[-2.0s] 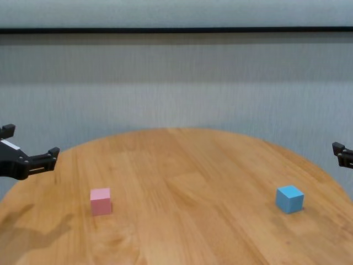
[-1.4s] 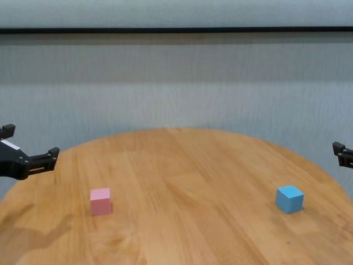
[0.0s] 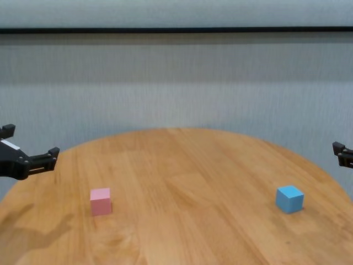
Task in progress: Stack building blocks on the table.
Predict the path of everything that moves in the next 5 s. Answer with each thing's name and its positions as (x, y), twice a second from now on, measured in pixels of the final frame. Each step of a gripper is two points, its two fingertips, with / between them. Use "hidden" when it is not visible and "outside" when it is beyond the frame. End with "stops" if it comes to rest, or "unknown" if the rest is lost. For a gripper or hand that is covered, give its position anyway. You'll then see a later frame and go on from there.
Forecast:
left gripper: (13, 129)/(57, 151) (22, 137)/(62, 163) (34, 149)/(69, 180) (59, 177)/(88, 219) (80, 204)/(107, 248) (91, 221)/(119, 260) (97, 233)/(126, 264) (100, 241)/(129, 264) (103, 249)/(132, 264) (106, 254)/(134, 264) (107, 258)/(135, 264)

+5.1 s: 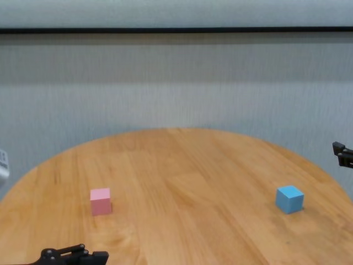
blue cube: hidden hidden hidden hidden hidden (113, 242) (133, 201) (160, 169) (173, 167) (183, 178) (185, 186)
left gripper: (107, 258)/(136, 264) (107, 261)/(136, 264) (108, 264)/(135, 264) (109, 264)/(129, 264) (107, 264)/(121, 264) (114, 232)/(128, 249) (134, 185)/(148, 204) (161, 154)/(176, 170) (173, 154)/(188, 169) (183, 165)/(197, 180) (185, 174)/(199, 187)

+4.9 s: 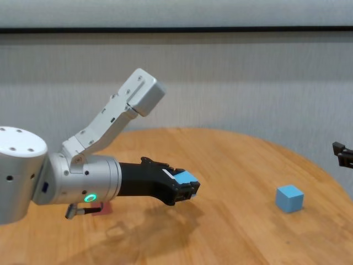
blue cube: (185, 185) (186, 190) (183, 195) (180, 198) stops
left gripper: (184, 173)/(199, 187) (185, 177)/(199, 190) (183, 181)/(198, 195) (178, 174)/(198, 191) (164, 150)/(194, 173) (131, 141)/(161, 169) (114, 142)/(144, 171) (105, 144)/(134, 174) (107, 144)/(136, 174) stops
right gripper: (334, 147)/(352, 135) (334, 147)/(352, 135) (334, 147)/(352, 135) (334, 147)/(352, 135) (334, 147)/(352, 135) (334, 147)/(352, 135) (327, 145)/(352, 137) (319, 146)/(352, 142) (309, 161)/(352, 159) (300, 176)/(345, 173) (294, 190)/(341, 186)

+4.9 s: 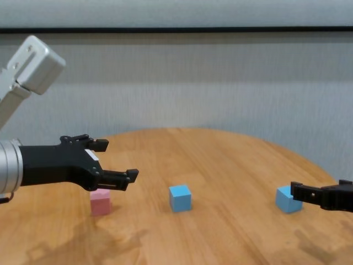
right gripper: (292, 188)/(340, 185) (299, 198)/(346, 191) (289, 194)/(334, 184) (284, 193)/(329, 182) (279, 197)/(322, 185) (270, 203)/(312, 190) (264, 202)/(305, 190) (259, 201)/(300, 189) stops

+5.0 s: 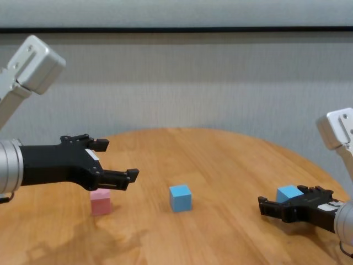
blue cube: (290, 199) (289, 199) (284, 195) (272, 169) (232, 168) (196, 177) (182, 188) (186, 182) (183, 182) (179, 183) (180, 180)
right gripper: (260, 202)/(299, 190) (265, 199)/(295, 191) (267, 193)/(292, 189) (254, 168)/(280, 163) (213, 167)/(239, 163) (178, 177)/(203, 172) (165, 188)/(189, 182) (170, 182)/(194, 176) (166, 183)/(190, 176) (163, 183)/(186, 177) (163, 181)/(187, 174)

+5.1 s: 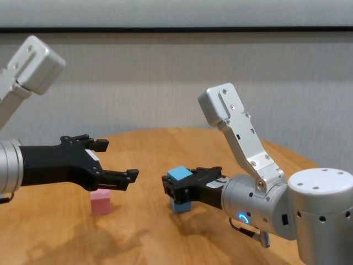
left gripper: (108, 145)/(138, 174) (108, 145)/(138, 174) (108, 145)/(138, 174) (108, 145)/(138, 174) (108, 145)/(138, 174) (108, 145)/(138, 174) (108, 145)/(138, 174) (108, 145)/(138, 175) (99, 155)/(128, 185) (81, 175)/(110, 204) (82, 176)/(110, 204)
right gripper: (163, 181)/(187, 174) (164, 181)/(187, 174) (163, 181)/(186, 174) (161, 181)/(185, 173) (158, 178)/(188, 166) (169, 160)/(208, 148) (214, 151)/(254, 141) (244, 155)/(284, 146) (250, 158)/(290, 149) stops

